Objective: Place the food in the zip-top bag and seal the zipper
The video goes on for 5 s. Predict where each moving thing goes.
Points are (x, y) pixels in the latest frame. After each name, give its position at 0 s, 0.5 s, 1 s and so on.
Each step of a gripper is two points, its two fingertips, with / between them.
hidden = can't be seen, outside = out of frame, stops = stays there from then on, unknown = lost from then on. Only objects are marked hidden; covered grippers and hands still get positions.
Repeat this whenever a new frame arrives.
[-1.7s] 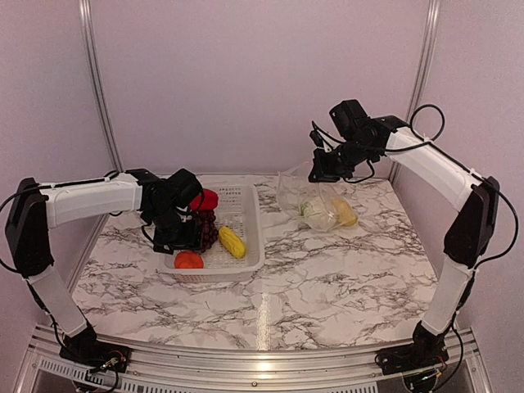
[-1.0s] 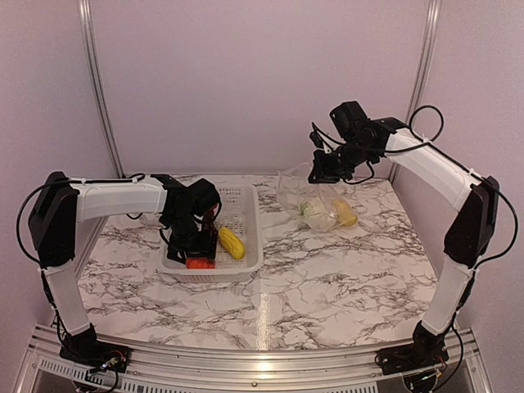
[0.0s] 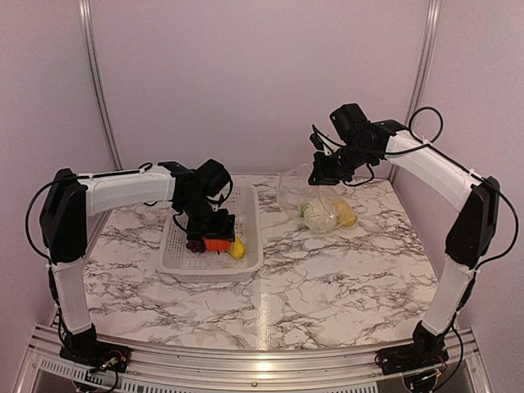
orange toy fruit: (217, 241) (247, 193) (276, 173) (289, 181) (297, 192) (309, 201) (321, 210) (327, 214) stops
clear zip-top bag: (315, 200) (313, 200) (311, 201) (309, 203) (309, 202) (308, 201) stops
pale green cabbage: (318, 214) (317, 214) (315, 215) (313, 216) (311, 217) (310, 219) (308, 220) stops
yellow toy potato: (344, 213) (343, 213) (341, 215) (339, 217) (337, 218) (336, 221) (335, 223) stops
robot's left gripper: (208, 242)/(234, 241) (236, 187)/(260, 182) (276, 167)/(296, 157) (284, 187)/(305, 179) (282, 194)/(304, 186) (281, 175)/(308, 166) (246, 154)/(275, 143) (201, 187)/(229, 183) (196, 212)/(224, 211) (193, 216)/(219, 215) (193, 225)/(216, 224)
robot's right gripper: (310, 182)/(310, 182) (309, 178)/(309, 178) (304, 175)/(304, 175) (304, 175)/(304, 175) (302, 171)/(302, 171) (309, 164)/(309, 164) (311, 167)/(311, 167) (310, 165)/(310, 165) (308, 167)/(308, 167) (309, 171)/(309, 171) (309, 172)/(309, 172)

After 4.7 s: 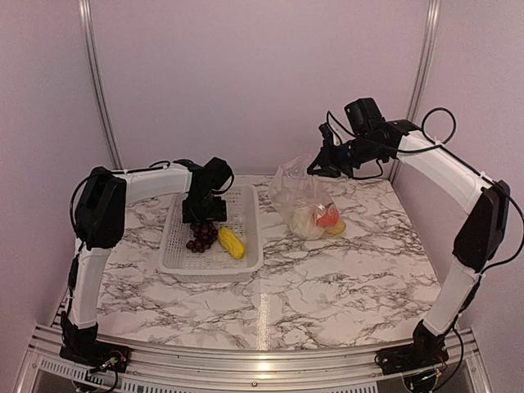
bunch of purple grapes: (202, 233) (204, 233) (205, 234) (206, 234) (206, 236) (203, 237) (224, 201) (256, 151) (289, 146) (298, 162) (293, 184)
red bell pepper: hidden hidden hidden hidden (205, 205) hidden (206, 228) stops
yellow toy potato: (334, 225) (334, 225) (334, 225) (334, 225) (334, 225) (334, 225) (334, 225) (334, 225) (330, 227) stops
robot's left gripper: (193, 221)/(218, 220) (194, 225)/(215, 224) (205, 217)/(217, 216) (196, 221)/(218, 218) (196, 229)/(215, 227) (200, 227)/(209, 227) (217, 198)/(225, 197) (250, 136)/(255, 133) (286, 133)/(290, 130) (292, 159)/(296, 157) (293, 186)/(297, 186)
robot's right gripper: (309, 171)/(309, 171) (309, 173)/(309, 173) (309, 174)/(309, 174) (309, 174)/(309, 174) (309, 175)/(309, 175) (309, 177)/(309, 177) (309, 177)/(309, 177) (309, 172)/(309, 172) (306, 168)/(306, 168) (309, 158)/(309, 158) (310, 158)/(310, 158)

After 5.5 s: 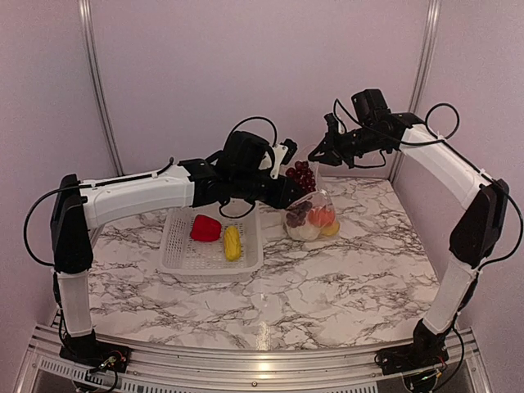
orange toy fruit: (322, 216) (325, 216) (325, 218) (325, 219) (314, 211) (318, 217) (353, 206) (351, 214) stops
bunch of purple grapes: (300, 192) (300, 214) (300, 215) (300, 215) (296, 198) (299, 206) (330, 203) (325, 211) (323, 215) stops
clear zip-top bag: (308, 201) (305, 200) (305, 201) (305, 201) (305, 179) (306, 190) (330, 187) (326, 200) (325, 206) stops
pale green cabbage: (302, 225) (303, 224) (303, 224) (303, 224) (289, 202) (284, 215) hidden hidden hidden hidden hidden
yellow toy potato: (328, 227) (330, 227) (330, 227) (330, 227) (312, 221) (319, 226) (359, 215) (358, 224) stops
robot's left gripper: (292, 191)/(301, 194) (273, 147)/(300, 144) (259, 186)/(277, 183) (277, 190)/(279, 189) (290, 154)/(290, 154) (284, 165)/(293, 161) (237, 147)/(267, 138) (206, 187)/(239, 185) (187, 214)/(211, 210) (212, 221)/(231, 217) (219, 229)/(237, 225)
robot's right gripper: (309, 158)/(309, 158) (309, 160)/(309, 160) (308, 164)/(308, 164) (307, 167)/(307, 167) (323, 148)/(323, 148) (324, 154)/(324, 154) (330, 157)/(330, 157) (316, 177)/(316, 177) stops

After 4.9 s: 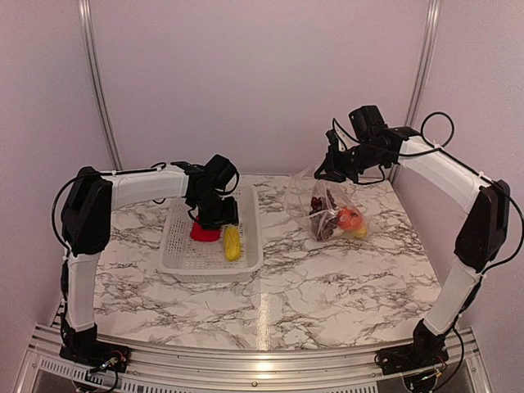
orange toy fruit: (350, 218) (350, 218) (349, 218) (348, 218) (348, 218) (344, 218) (339, 222) (337, 224) (335, 225) (333, 227) (332, 231)
bunch of purple grapes: (323, 215) (323, 215) (323, 215) (323, 215) (322, 214) (318, 216) (313, 220) (310, 224) (309, 224) (307, 226) (307, 230)
yellow corn cob: (232, 243) (232, 243) (233, 237) (236, 221) (248, 185) (276, 156) (299, 164) (307, 178) (301, 205) (298, 219) (292, 229)
clear zip-top bag: (325, 206) (325, 206) (325, 206) (324, 206) (323, 205) (321, 207) (319, 208) (318, 208) (317, 209) (313, 210) (309, 215)
yellow toy potato: (357, 228) (357, 228) (357, 229) (356, 229) (355, 229) (352, 231) (345, 235) (341, 238) stops
robot's left gripper: (219, 228)/(236, 224) (221, 232)/(238, 229) (223, 238)/(238, 236) (228, 226)/(240, 223) (237, 164)/(248, 158) (267, 145)/(278, 142) (291, 134)/(304, 132) (297, 167)/(311, 166) (292, 172)/(323, 174) (265, 144)/(293, 143) (265, 203)/(280, 201)
robot's right gripper: (315, 176)/(315, 176) (315, 176)/(315, 176) (315, 176)/(315, 176) (315, 175)/(315, 175) (314, 172)/(314, 172) (312, 176)/(312, 176) (313, 170)/(313, 170) (320, 166)/(320, 166) (320, 164)/(320, 164) (316, 168)/(316, 168) (307, 178)/(307, 178)

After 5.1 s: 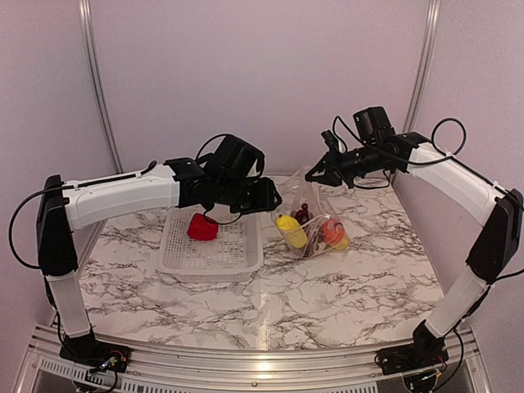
orange toy fruit: (332, 232) (327, 227) (340, 228) (329, 233) (325, 234) stops
bunch of purple grapes: (307, 230) (301, 217) (315, 218) (301, 220) (298, 219) (297, 218) (295, 220) stops
yellow corn cob: (292, 231) (301, 214) (319, 207) (314, 212) (313, 214) (311, 216) (307, 217) stops
red bell pepper: (202, 227) (202, 227) (202, 227) (202, 227) (202, 227) (202, 227) (202, 227) (202, 227) (204, 227) (212, 221) (233, 188)
clear zip-top bag: (309, 216) (309, 200) (325, 203) (317, 204) (311, 203) (308, 202) (305, 204) stops
pale green cabbage: hidden (298, 222) (313, 223) (298, 224) (296, 224) hidden hidden hidden hidden hidden hidden
yellow toy potato: (338, 241) (328, 242) (344, 243) (326, 249) stops
robot's left gripper: (266, 204)/(280, 202) (287, 182)/(287, 182) (307, 176)/(307, 176) (303, 182)/(307, 179) (263, 163)/(286, 156) (194, 188)/(223, 180) (191, 209)/(219, 194) (191, 228)/(214, 210) (189, 232)/(210, 215) (198, 223)/(213, 213) (221, 185)/(238, 176)
robot's right gripper: (306, 178)/(306, 178) (316, 163)/(316, 163) (331, 165)/(331, 165) (338, 163)/(338, 163) (330, 162)/(330, 162) (324, 160)/(324, 160) (319, 161)/(319, 161) (318, 168)/(318, 168) stops

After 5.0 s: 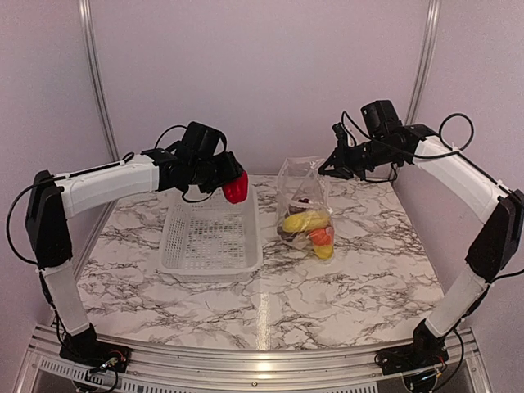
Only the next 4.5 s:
orange toy fruit: (321, 235) (324, 235) (331, 233) (330, 234) (328, 234) (328, 236) (331, 240) (331, 242) (311, 229) (309, 232)
bunch of purple grapes: (294, 221) (296, 221) (303, 221) (301, 222) (299, 222) (297, 226) (300, 231) (299, 234) (286, 220) (281, 222)
yellow corn cob: (305, 220) (310, 220) (318, 221) (315, 222) (313, 221) (315, 225) (318, 231) (318, 234) (308, 226) (304, 226)
red bell pepper: (235, 186) (285, 137) (308, 170) (302, 181) (300, 190) (297, 208) (299, 216) (298, 219) (299, 208) (291, 210)
clear zip-top bag: (305, 207) (308, 206) (313, 208) (313, 208) (311, 208) (308, 209) (311, 213) (310, 215) (302, 197) (297, 201)
yellow toy potato: (323, 249) (325, 249) (335, 246) (334, 247) (332, 248) (331, 248) (333, 250) (333, 252) (308, 238) (306, 242)
robot's left gripper: (224, 180)/(242, 170) (275, 126)/(292, 120) (299, 154)/(318, 155) (291, 174)/(311, 175) (289, 173)/(312, 174) (278, 128)/(314, 128) (269, 176)/(293, 182) (278, 188)/(290, 189) (288, 165)/(288, 165) (284, 176)/(284, 176)
robot's right gripper: (320, 171)/(320, 171) (320, 164)/(320, 164) (320, 164)/(320, 164) (319, 164)/(319, 164) (318, 163)/(318, 163) (318, 165)/(318, 165) (319, 172)/(319, 172) (316, 175)/(316, 175) (320, 153)/(320, 153) (325, 174)/(332, 176)

